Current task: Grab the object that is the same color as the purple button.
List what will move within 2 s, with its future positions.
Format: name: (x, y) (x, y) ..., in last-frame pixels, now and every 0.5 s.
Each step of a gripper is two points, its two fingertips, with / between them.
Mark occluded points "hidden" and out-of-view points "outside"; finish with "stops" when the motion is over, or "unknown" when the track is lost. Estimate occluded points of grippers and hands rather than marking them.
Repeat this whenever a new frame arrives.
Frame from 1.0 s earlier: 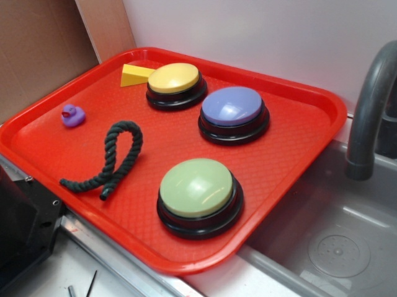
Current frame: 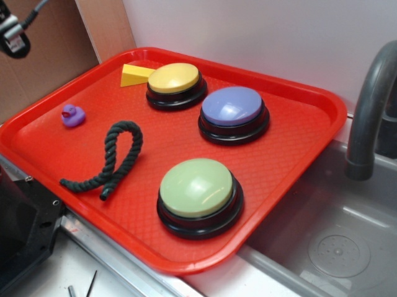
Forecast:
robot's right gripper: (6, 37)/(26, 49) (29, 88)/(50, 101) (69, 111)/(91, 124) (74, 119)/(95, 134) (76, 118)/(91, 129)

